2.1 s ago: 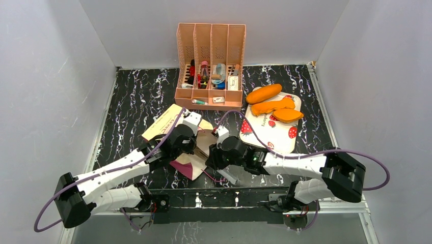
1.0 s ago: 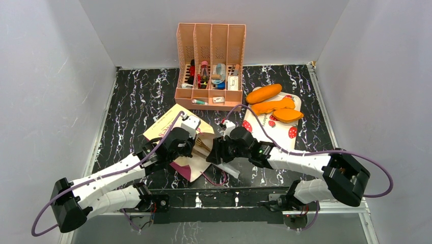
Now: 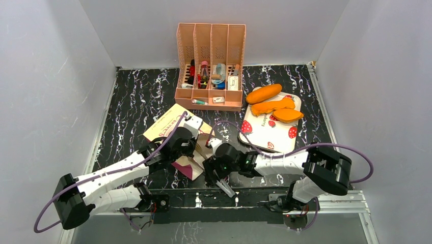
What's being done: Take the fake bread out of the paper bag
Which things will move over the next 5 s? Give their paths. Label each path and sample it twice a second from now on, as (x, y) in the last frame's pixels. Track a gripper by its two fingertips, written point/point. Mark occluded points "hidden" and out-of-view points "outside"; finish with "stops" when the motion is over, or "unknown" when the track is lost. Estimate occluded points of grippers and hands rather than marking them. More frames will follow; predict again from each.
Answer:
paper bag: (180, 140) (180, 139) (179, 137) (177, 136) (171, 135) (165, 135) (160, 135) (162, 136) stops
metal tongs: (211, 171) (207, 171) (204, 170) (203, 170) (209, 172) (217, 169) (228, 163) (244, 156) (255, 149) (254, 151) (253, 156)
round bread bun: hidden hidden hidden hidden (188, 146) (199, 140) (216, 131) (241, 125) (259, 121) (258, 123) (256, 127)
robot's left gripper: (195, 143)/(195, 143) (196, 142)/(196, 142) (194, 141)/(194, 141) (190, 140)/(190, 140) (185, 135)/(185, 135) (175, 133)/(175, 133) stops
robot's right gripper: (205, 179)/(215, 171) (199, 176)/(208, 168) (197, 171)/(202, 166) (200, 170)/(202, 168) (206, 172)/(208, 170) (214, 168)/(217, 166) (230, 158)/(234, 157) (253, 148)/(256, 149) (250, 146)/(259, 148) (248, 146)/(258, 149) (250, 151)/(258, 154)

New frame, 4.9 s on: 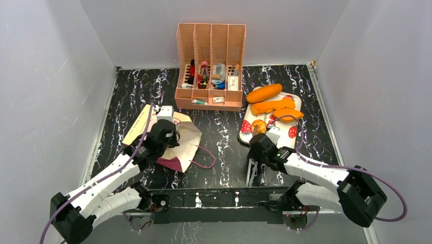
paper bag: (163, 137) (163, 140) (166, 142) (167, 140) (169, 140) (171, 140) (173, 140) (173, 140) (175, 139) stops
metal tongs: (254, 155) (242, 161) (228, 165) (232, 161) (241, 157) (250, 152) (256, 149) (257, 151) (255, 153) (252, 156) (250, 158)
round bread bun: (259, 127) (239, 132) (211, 142) (214, 135) (230, 130) (249, 124) (262, 120) (262, 121) (260, 123) (257, 127) (255, 129)
robot's right gripper: (250, 153)/(257, 156) (239, 158)/(246, 159) (219, 162)/(226, 160) (224, 158)/(230, 156) (243, 144)/(249, 144) (255, 141)/(263, 143) (250, 145)/(261, 147) (250, 149)/(260, 152) (249, 154)/(256, 156) (244, 162)/(250, 164) (242, 162)/(251, 165)

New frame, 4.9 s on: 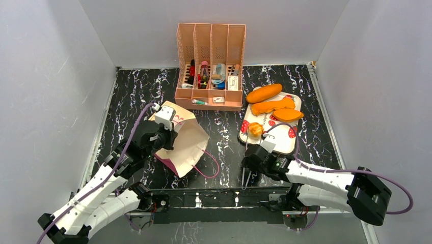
paper bag: (178, 139) (178, 139) (178, 139) (178, 139) (178, 139) (179, 138) (178, 135) (177, 133) (175, 131) (173, 130) (171, 128)
metal tongs: (250, 158) (251, 159) (250, 159) (246, 160) (247, 160) (236, 158) (224, 163) (214, 163) (204, 159) (195, 154) (185, 149)
round bread bun: (255, 129) (255, 129) (256, 129) (261, 129) (269, 129) stops
robot's left gripper: (177, 133)/(177, 133) (176, 133)/(176, 133) (176, 134)/(176, 134) (176, 134)/(176, 134) (176, 134)/(176, 134) (181, 136)/(181, 136) (190, 134)/(190, 134) (195, 129)/(195, 129) (191, 131)/(191, 131) (186, 131)/(186, 131) (187, 130)/(187, 130)
robot's right gripper: (243, 162)/(251, 165) (244, 162)/(254, 166) (244, 162)/(254, 165) (243, 165)/(252, 167) (243, 168)/(246, 168) (232, 162)/(235, 162) (221, 171)/(224, 169) (213, 175)/(215, 174) (203, 163)/(205, 163) (186, 155)/(189, 156) (190, 145)/(199, 142)

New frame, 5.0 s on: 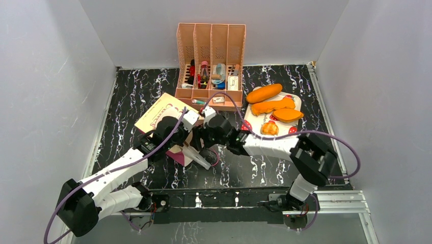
metal tongs: (185, 149) (186, 150) (186, 151) (183, 149) (184, 149) (191, 151) (196, 153) (196, 158) (193, 161) (190, 159) (196, 158)
robot's right gripper: (190, 143)/(200, 138) (194, 161)/(202, 153) (192, 159)/(199, 153) (186, 156)/(192, 151) (187, 155)/(190, 152) (193, 153)/(197, 150) (198, 159)/(203, 155) (197, 166)/(203, 162) (192, 167)/(196, 164) (194, 165)/(195, 165) (199, 160)/(201, 159)

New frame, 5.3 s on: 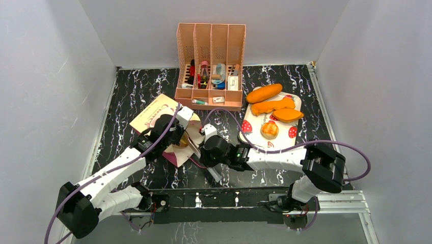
metal tongs: (200, 157) (219, 151) (239, 142) (258, 134) (270, 130) (270, 129) (270, 129) (270, 129) (272, 128) (268, 125) (264, 122)
brown bread slice: (182, 139) (207, 129) (235, 118) (263, 107) (277, 106) (276, 108) (275, 109) stops
robot's left gripper: (180, 130)/(180, 130) (178, 124)/(178, 124) (174, 118)/(174, 118) (175, 117)/(175, 117) (177, 118)/(177, 118) stops
robot's right gripper: (201, 160)/(202, 159) (219, 156)/(221, 155) (236, 150)/(238, 150) (261, 138)/(263, 139) (272, 132)/(274, 133) (269, 131)/(274, 133) (268, 133)/(273, 135) (269, 131)/(274, 134) (271, 130)/(276, 133) (273, 126)/(278, 128) (272, 119)/(278, 121)

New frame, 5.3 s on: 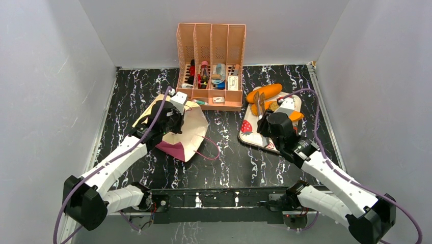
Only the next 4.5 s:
paper bag: (173, 127) (176, 127) (176, 127) (178, 128) (185, 129) (183, 130) (182, 129) (179, 128) (175, 130) (172, 132)
metal tongs: (262, 120) (251, 133) (236, 146) (222, 156) (207, 154) (195, 146) (188, 143) (184, 141) (181, 140) (178, 140)
robot's left gripper: (183, 121)/(183, 121) (187, 124)/(187, 124) (188, 125)/(188, 125) (190, 127)/(190, 127) (187, 128)/(187, 128) (188, 130)/(188, 130) stops
robot's right gripper: (259, 121)/(264, 122) (251, 137)/(255, 137) (241, 151)/(245, 150) (217, 160)/(221, 159) (203, 157)/(208, 155) (193, 152)/(199, 151) (187, 147)/(193, 147) (185, 146)/(191, 146) (182, 144)/(187, 145) (182, 144)/(182, 144)

